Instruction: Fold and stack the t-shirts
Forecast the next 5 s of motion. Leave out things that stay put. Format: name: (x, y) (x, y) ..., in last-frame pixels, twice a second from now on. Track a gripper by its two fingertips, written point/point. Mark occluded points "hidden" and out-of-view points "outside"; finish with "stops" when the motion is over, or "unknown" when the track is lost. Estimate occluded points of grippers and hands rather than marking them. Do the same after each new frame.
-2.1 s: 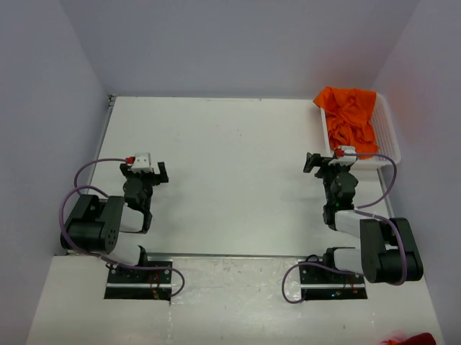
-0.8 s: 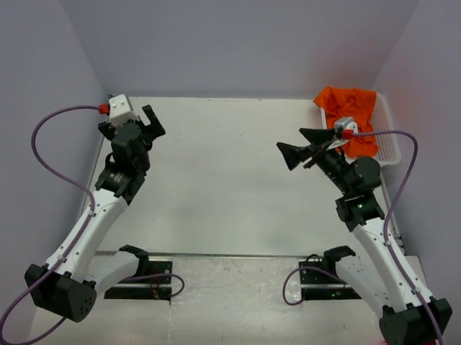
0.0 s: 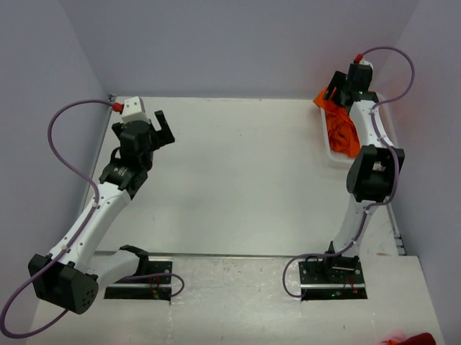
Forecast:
orange t-shirt: (349, 121) (349, 121) (349, 121) (346, 115) (335, 88) (303, 87) (270, 149) (258, 173) (257, 169) stops
robot's left gripper: (140, 133)/(166, 125) (145, 131)/(172, 126) (145, 126)/(173, 121) (149, 127)/(176, 123) (155, 135)/(182, 131) (153, 136)/(178, 129) (161, 135)/(184, 132) (197, 165)/(216, 167) (223, 197)/(236, 201) (216, 198)/(228, 202) (227, 205)/(240, 209)
robot's right gripper: (327, 96)/(344, 103) (333, 117)/(350, 123) (333, 132)/(347, 137) (340, 131)/(340, 131) (336, 52)/(336, 52) outside (273, 89)/(273, 89) (256, 125)/(256, 125) (259, 115)/(259, 115) (260, 117)/(260, 117) (261, 120)/(261, 120)

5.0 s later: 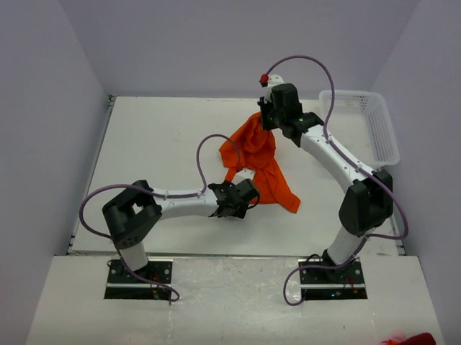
orange t-shirt: (257, 168) (258, 168) (259, 171) (258, 184) (251, 194) stops
robot's left gripper: (227, 204)/(240, 209) (231, 203)/(236, 205) (223, 207)/(223, 207) (205, 196)/(205, 196) (187, 193)/(187, 193) (183, 190)/(183, 190) (187, 190)/(187, 190) stops
robot's right gripper: (261, 119)/(261, 119) (265, 121)/(265, 121) (274, 120)/(274, 120) (286, 132)/(286, 132) (301, 157)/(301, 157) (303, 166)/(306, 166) (252, 150)/(263, 148) (227, 178)/(233, 176) (224, 187)/(231, 184) (230, 188)/(236, 186) (228, 186)/(233, 184)

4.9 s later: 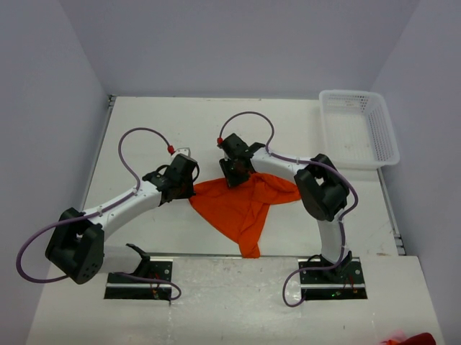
orange t-shirt: (249, 196) (249, 196) (247, 190) (246, 168) (257, 132) (228, 135) (232, 162) (225, 159) (218, 144) (225, 131) (223, 146)
robot's left gripper: (189, 192)/(189, 192) (190, 192)/(190, 192) (189, 195)/(189, 195) (178, 140)/(178, 140) (118, 114)/(118, 114) (74, 106)/(74, 106) (120, 83)/(120, 83) (133, 113)/(133, 113) (144, 114)/(144, 114) (142, 82)/(142, 82) (71, 92)/(71, 92)
robot's right gripper: (229, 187)/(234, 185) (228, 186)/(233, 184) (233, 180)/(233, 180) (294, 96)/(294, 96) (362, 80)/(362, 80) (435, 83)/(435, 83) (374, 58)/(374, 58) (292, 88)/(292, 88) (283, 91)/(283, 91) (293, 77)/(293, 77) (377, 89)/(377, 89)

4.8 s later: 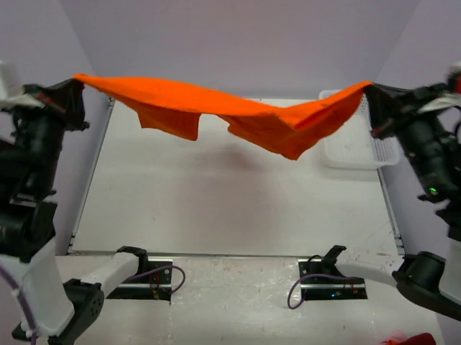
orange t-shirt: (234, 114) (209, 190) (222, 171) (224, 165) (223, 163) (223, 164) (223, 168) stops
robot's left gripper: (84, 76)/(84, 76) (133, 94)/(133, 94) (148, 127)/(148, 127) (149, 120)/(149, 120) (151, 115)/(151, 115) (154, 119)/(154, 119) (151, 133)/(151, 133) (151, 132)/(151, 132) (151, 134)/(151, 134) (151, 130)/(151, 130) (148, 121)/(148, 121)
robot's right gripper: (361, 79)/(361, 79) (310, 93)/(310, 93) (295, 90)/(295, 90) (278, 103)/(278, 103) (284, 100)/(284, 100) (287, 102)/(287, 102) (287, 124)/(287, 124) (287, 127)/(287, 127) (288, 127)/(288, 127) (289, 124)/(289, 124) (290, 120)/(290, 120)

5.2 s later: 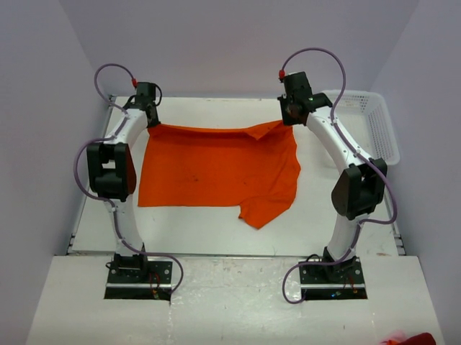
robot's left gripper: (149, 125)/(149, 125) (150, 145)/(151, 145) (139, 113)/(151, 110) (167, 133)/(167, 133) (168, 138)/(168, 138) (168, 143)/(168, 143) stops
robot's right gripper: (290, 121)/(290, 121) (289, 145)/(289, 145) (276, 134)/(299, 130) (282, 140)/(294, 139) (278, 167)/(290, 167) (257, 154)/(266, 152) (255, 161)/(260, 160) (249, 164)/(253, 163) (251, 163)/(255, 162) (255, 164)/(259, 163) (255, 167)/(259, 166)

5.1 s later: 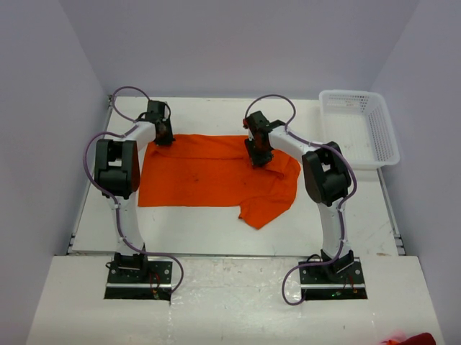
robot's left gripper: (171, 144)/(171, 144) (171, 143)/(171, 143) (172, 143)/(172, 143) (173, 143)/(173, 143) (173, 143)/(173, 143) (165, 141)/(167, 140) (165, 132)/(165, 132) (174, 137)/(174, 137) (208, 138)/(208, 138) (184, 147)/(184, 147) (185, 161)/(185, 161)
robot's right gripper: (254, 167)/(260, 166) (253, 167)/(255, 167) (255, 166)/(255, 166) (251, 159)/(251, 159) (240, 179)/(258, 171) (258, 160)/(261, 159) (262, 165)/(262, 165) (265, 179)/(265, 179) (267, 188)/(267, 188) (261, 214)/(269, 212) (257, 229)/(267, 227)

